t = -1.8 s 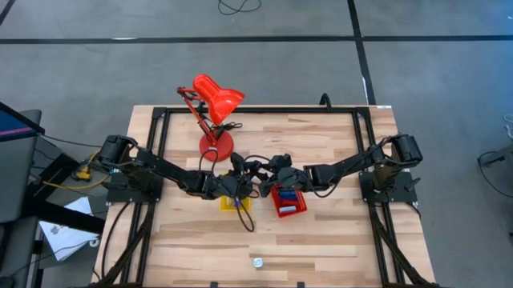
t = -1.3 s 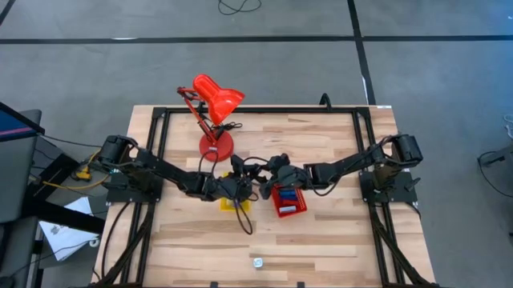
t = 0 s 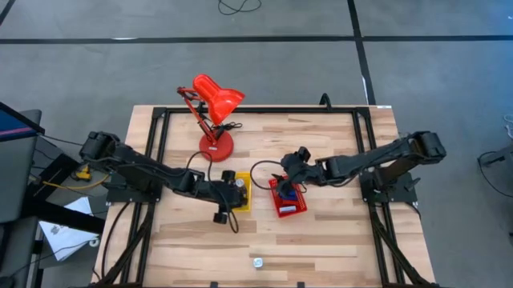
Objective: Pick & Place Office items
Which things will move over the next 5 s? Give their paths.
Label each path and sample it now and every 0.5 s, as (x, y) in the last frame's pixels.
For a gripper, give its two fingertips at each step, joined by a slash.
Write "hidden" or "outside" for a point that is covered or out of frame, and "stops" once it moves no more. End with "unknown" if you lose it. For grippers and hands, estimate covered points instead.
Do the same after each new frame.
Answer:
robot's left gripper: (243, 197)/(241, 205) (243, 197)/(242, 205) (242, 200)/(241, 208) (241, 200)/(239, 208) (241, 199)/(239, 209) (241, 193)/(239, 204) (249, 212)/(242, 230) (250, 233)/(242, 254) (258, 253)/(252, 274) (261, 249)/(258, 269) (260, 252)/(257, 271)
robot's right gripper: (273, 174)/(282, 161) (273, 176)/(281, 162) (273, 176)/(281, 162) (273, 176)/(281, 162) (274, 177)/(282, 163) (278, 183)/(285, 168) (284, 204)/(289, 187) (282, 209)/(290, 194) (282, 217)/(291, 204) (283, 224)/(292, 212) (283, 226)/(292, 213)

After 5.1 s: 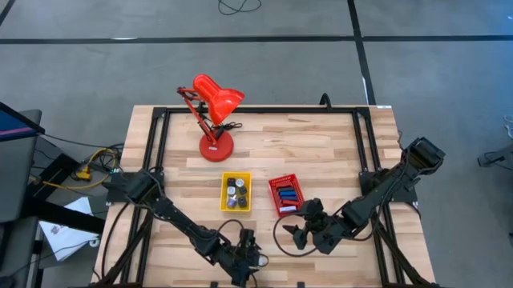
white-capped pale ink bottle: (257, 262) (257, 261) (258, 260) (246, 241) (238, 206) (241, 183) stops
robot's left gripper: (261, 251)/(258, 271) (260, 251)/(258, 265) (260, 255)/(259, 263) (254, 245)/(251, 254) (237, 192)/(238, 199) (244, 182)/(245, 189) stops
robot's right gripper: (283, 226)/(292, 213) (284, 226)/(292, 213) (284, 226)/(292, 213) (286, 230)/(294, 216) (284, 226)/(292, 212) (281, 217)/(290, 203) stops

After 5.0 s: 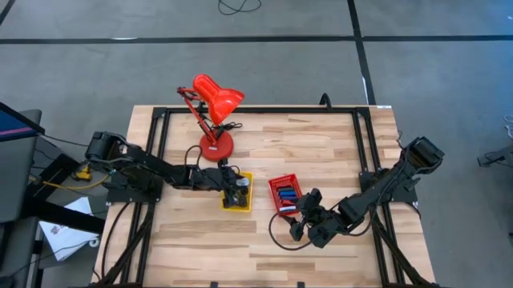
robot's left gripper: (245, 179)/(246, 185) (246, 181)/(246, 188) (247, 182)/(247, 189) (248, 182)/(248, 189) (248, 180)/(248, 187) (248, 182)/(248, 189) (247, 181)/(247, 187) (246, 181)/(246, 189) (246, 179)/(246, 189) (232, 170)/(231, 181) (215, 158)/(215, 169)
robot's right gripper: (282, 215)/(290, 201) (282, 214)/(290, 200) (282, 214)/(291, 200) (281, 211)/(290, 198) (281, 211)/(290, 198) (281, 211)/(290, 198) (281, 211)/(290, 198) (281, 211)/(290, 198) (281, 211)/(290, 198) (299, 186)/(310, 173) (292, 177)/(296, 161)

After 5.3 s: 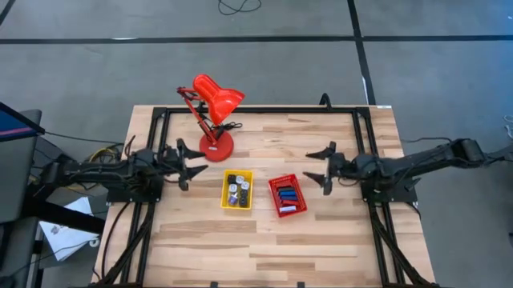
robot's right gripper: (302, 173)/(304, 157) (307, 162)/(310, 147) (314, 161)/(317, 146) (321, 158)/(325, 144) stops

